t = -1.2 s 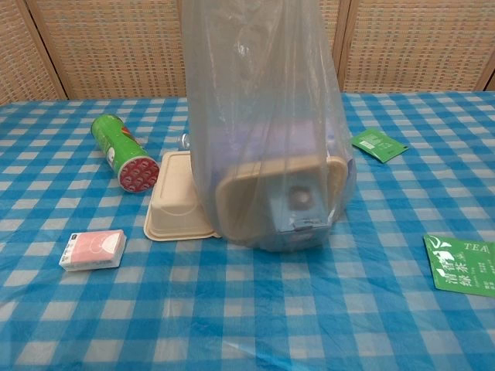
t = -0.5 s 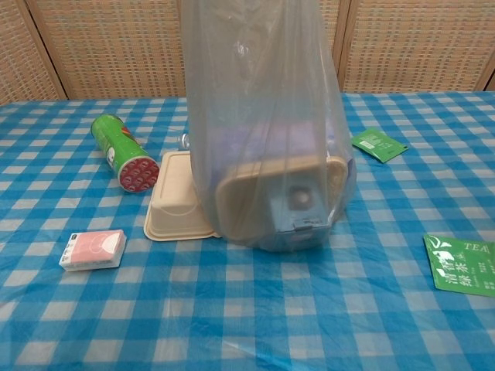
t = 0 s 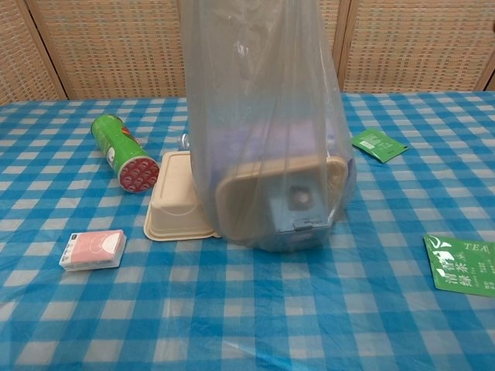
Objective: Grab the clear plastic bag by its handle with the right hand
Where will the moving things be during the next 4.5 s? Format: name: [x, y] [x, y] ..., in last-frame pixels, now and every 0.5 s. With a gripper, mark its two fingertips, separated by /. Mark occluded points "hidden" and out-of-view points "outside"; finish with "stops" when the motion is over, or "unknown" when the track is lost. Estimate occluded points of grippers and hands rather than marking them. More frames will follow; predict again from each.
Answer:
clear plastic bag with items inside: [268, 128] [268, 128] [265, 128] [253, 127] [247, 126] [245, 127] [239, 127] [242, 130] [258, 137] [271, 141]
right gripper: outside [311, 8]/[346, 10] outside outside outside [159, 2]/[184, 5] [130, 8]/[155, 5] [130, 16]/[155, 11] [162, 7]/[169, 9] outside

